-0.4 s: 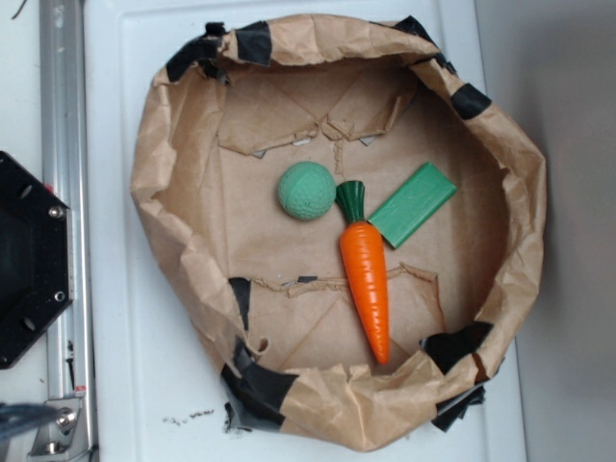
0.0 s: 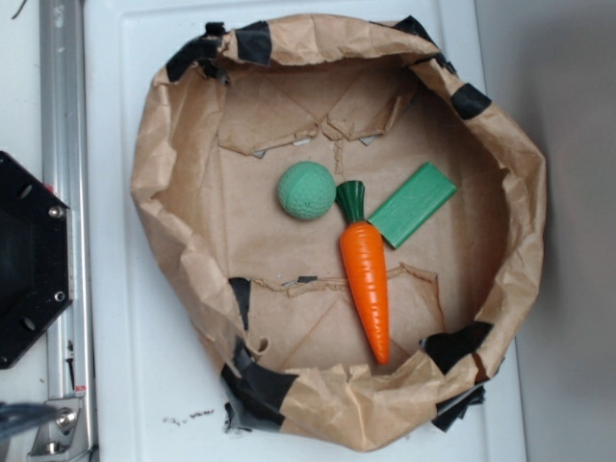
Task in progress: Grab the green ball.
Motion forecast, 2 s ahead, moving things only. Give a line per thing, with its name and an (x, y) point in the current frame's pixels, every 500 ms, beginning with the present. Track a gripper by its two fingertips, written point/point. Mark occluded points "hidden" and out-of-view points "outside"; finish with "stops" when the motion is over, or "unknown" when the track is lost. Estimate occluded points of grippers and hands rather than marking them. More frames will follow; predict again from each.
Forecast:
black robot gripper: outside (185, 173)/(241, 164) (276, 191)/(337, 189) (273, 191)/(331, 189) (270, 191)/(326, 190)

